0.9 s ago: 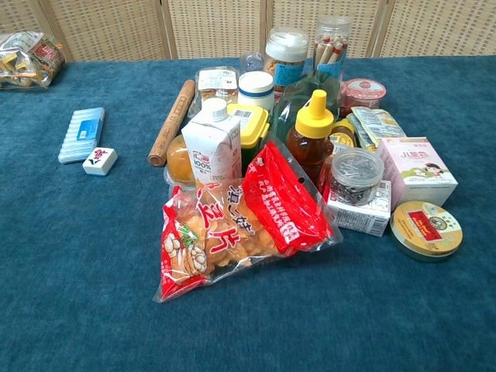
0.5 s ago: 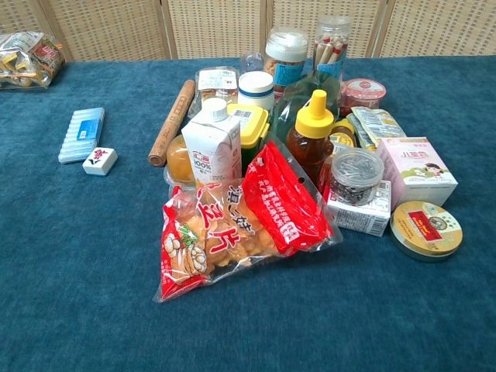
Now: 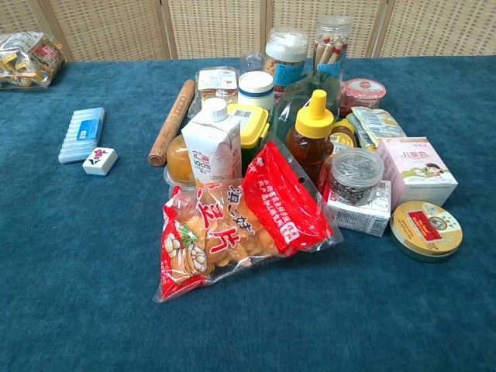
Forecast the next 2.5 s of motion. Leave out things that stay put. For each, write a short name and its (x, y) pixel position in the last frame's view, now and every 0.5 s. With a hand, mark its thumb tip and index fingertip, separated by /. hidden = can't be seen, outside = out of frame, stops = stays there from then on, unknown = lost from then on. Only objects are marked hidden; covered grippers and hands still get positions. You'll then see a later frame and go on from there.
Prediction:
white and blue mahjong tile: (100, 161) (100, 161) (99, 162) (96, 165) (85, 125) hidden
robot hand: outside (52, 164)/(84, 119) (82, 174)/(105, 139) (91, 178)/(105, 147) (85, 140)/(93, 109) outside

